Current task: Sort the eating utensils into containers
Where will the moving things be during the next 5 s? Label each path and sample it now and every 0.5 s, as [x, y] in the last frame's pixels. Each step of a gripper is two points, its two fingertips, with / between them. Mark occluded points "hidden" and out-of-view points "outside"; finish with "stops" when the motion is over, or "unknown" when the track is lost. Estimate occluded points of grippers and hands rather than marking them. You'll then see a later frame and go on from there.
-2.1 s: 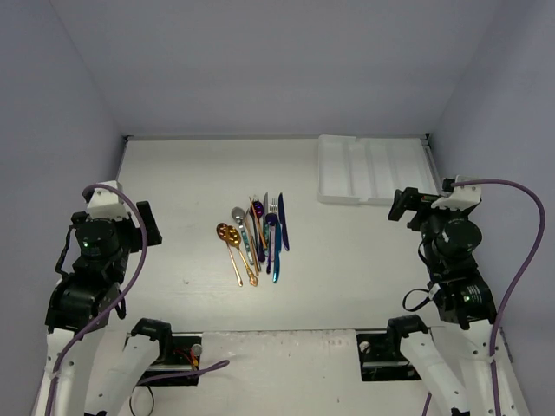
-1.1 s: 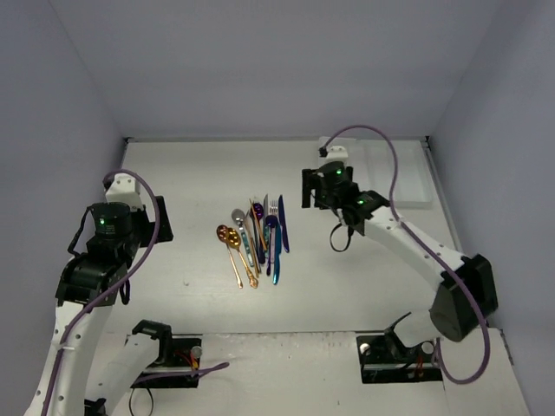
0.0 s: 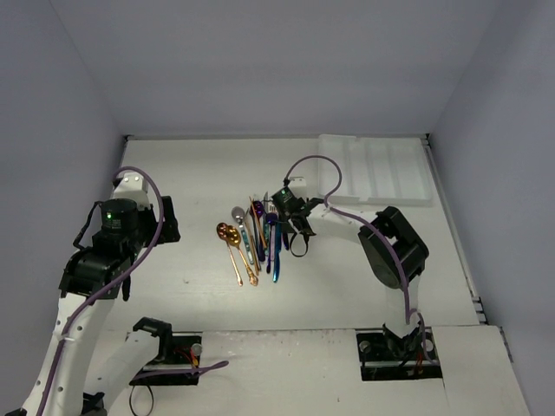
dark blue knife: [284, 222] [284, 222] [284, 222] [284, 222] [288, 223] [303, 225] [303, 225] [311, 214] [375, 166] [394, 172] [405, 176]
robot's left gripper: [138, 225]/[176, 222] [139, 225]/[177, 222] [139, 225]/[178, 222] [141, 225]/[179, 222] [142, 225]/[180, 222] [141, 226]/[179, 223] [144, 226]/[182, 224] [145, 223]/[183, 222] [145, 221]/[183, 219] [150, 220]/[187, 219] [157, 223]/[193, 221]
robot's right gripper: [287, 227]/[298, 227] [287, 227]/[298, 226] [283, 221]/[295, 220] [280, 223]/[292, 222] [284, 227]/[295, 227] [304, 230]/[313, 230] [304, 227]/[307, 228] [298, 218]/[302, 217] [398, 155]/[402, 155] [402, 170]/[405, 169] [399, 172]/[418, 171]

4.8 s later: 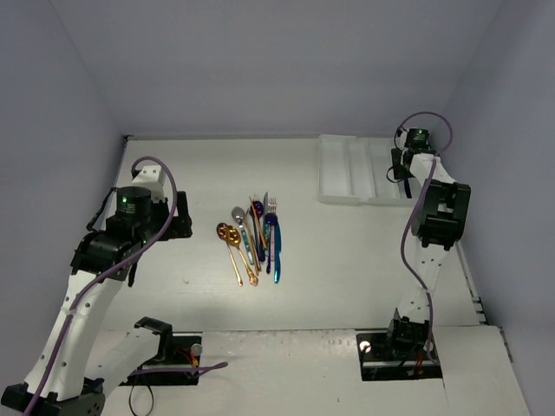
shiny teal knife: [277, 251] [277, 251] [277, 251] [277, 251] [281, 250] [285, 249] [292, 248] [300, 246] [312, 242] [349, 215] [386, 189]
robot's right gripper: [399, 178]/[414, 175] [360, 158]/[378, 157] [276, 254]/[291, 251] [269, 267]/[285, 266] [272, 266]/[286, 265] [282, 264]/[288, 264] [306, 259]/[317, 258] [300, 247]/[308, 247] [303, 247]/[306, 247] [324, 210]/[328, 209] [412, 151]/[416, 151]

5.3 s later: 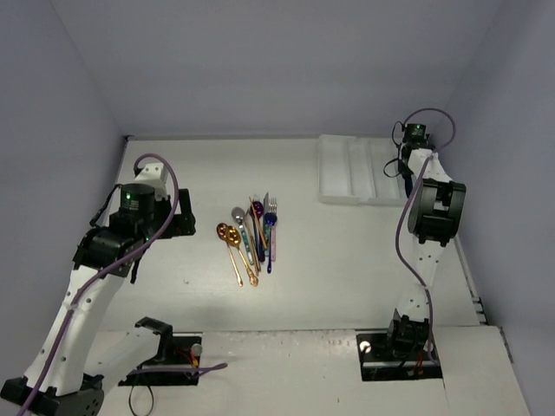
silver knife with green handle: [266, 224] [266, 224] [266, 224] [266, 224] [266, 224] [266, 224] [267, 224] [269, 221] [277, 194] [291, 173] [305, 168]
robot's left gripper: [157, 221]/[194, 219] [165, 223]/[200, 219] [179, 221]/[207, 217] [255, 215]/[265, 215] [267, 224]/[273, 224] [266, 227]/[270, 227] [262, 228]/[272, 229] [269, 226]/[273, 226] [274, 200]/[278, 200] [294, 178]/[297, 177] [305, 174]/[309, 172]
robot's right gripper: [406, 173]/[410, 173] [404, 164]/[416, 165] [336, 191]/[349, 191] [344, 211]/[356, 213] [347, 223]/[360, 224] [348, 225]/[361, 227] [348, 226]/[361, 227] [348, 226]/[361, 228] [339, 212]/[355, 213] [322, 191]/[341, 191] [304, 195]/[322, 195]

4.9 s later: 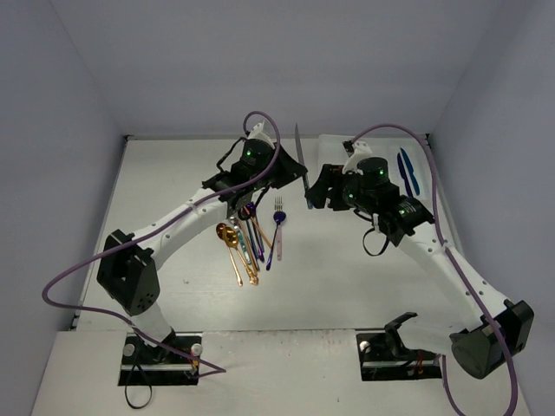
silver knife with green handle: [303, 166] [310, 172] [312, 174] hidden [407, 170] [406, 173] hidden [407, 174] stops
robot's left gripper: [303, 173]/[306, 171] [312, 179]/[315, 177] [300, 185]/[317, 178] [232, 200]/[260, 198] [207, 222]/[236, 221] [205, 225]/[233, 225] [200, 224]/[229, 224] [186, 227]/[216, 227] [180, 232]/[211, 233] stops
robot's right gripper: [306, 194]/[325, 193] [305, 193]/[319, 193] [318, 189]/[322, 189] [396, 174]/[400, 174] [406, 172]/[410, 172] [400, 174]/[413, 174] [330, 178]/[348, 179] [275, 228]/[289, 228] [266, 244]/[272, 245] [267, 242]/[273, 243] [273, 235]/[277, 237]

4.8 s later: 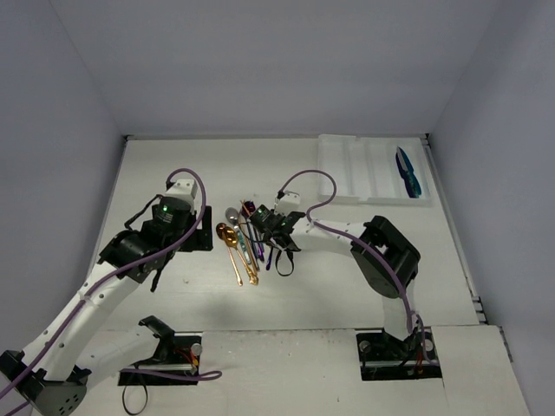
dark blue round spoon: [275, 238] [272, 238] [276, 225] [353, 173] [381, 167] [381, 173] stops
copper spoon: [229, 252] [229, 252] [229, 252] [229, 252] [229, 252] [229, 252] [229, 252] [229, 252] [231, 250] [209, 258] [200, 237]
robot's left gripper: [179, 234]/[210, 235] [180, 234]/[210, 235] [179, 234]/[210, 235] [178, 234]/[209, 235] [180, 236]/[210, 238] [182, 238]/[212, 238] [202, 243]/[217, 242] [221, 249]/[230, 247] [229, 242]/[232, 242] [206, 249]/[209, 248] [197, 224]/[200, 223]
robot's right gripper: [272, 238]/[277, 239] [271, 237]/[275, 237] [273, 227]/[275, 228] [360, 157]/[363, 157] [380, 165]/[382, 165] [374, 166]/[386, 164] [299, 180]/[312, 177] [305, 226]/[318, 224] [309, 229]/[322, 228] [302, 228]/[316, 226] [267, 218]/[283, 212]

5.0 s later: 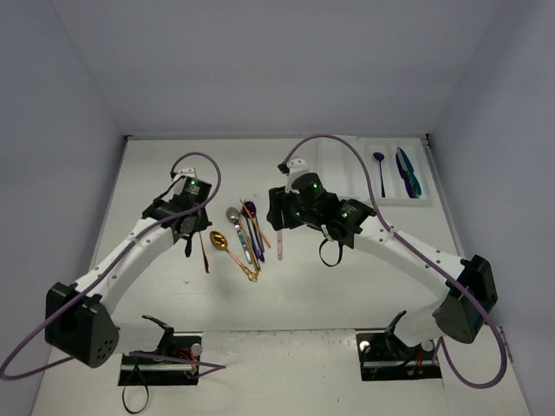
copper spoon: [200, 237] [228, 202] [238, 195] [286, 181] [371, 158] [383, 168] [384, 169] hidden hidden [384, 169] [384, 169]
ornate gold spoon: [232, 255] [232, 255] [232, 255] [232, 255] [232, 255] [232, 255] [232, 255] [232, 255] [232, 255] [230, 257] [237, 232]
robot's left gripper: [197, 224]/[200, 223] [224, 193]/[227, 191] [235, 189]/[237, 188] [211, 208]/[235, 197] [192, 247]/[219, 238] [195, 254]/[221, 246] [212, 253]/[227, 246] [214, 254]/[227, 247] [224, 251]/[231, 247] [224, 250]/[227, 249] [229, 228]/[232, 227]
robot's right gripper: [267, 218]/[282, 212] [231, 223]/[248, 214] [239, 215]/[241, 214] [288, 186]/[291, 186] [373, 164]/[376, 164] [379, 176]/[388, 176] [386, 150]/[402, 151] [363, 189]/[379, 190] [359, 190]/[375, 191] [347, 195]/[363, 194] [279, 217]/[296, 212]

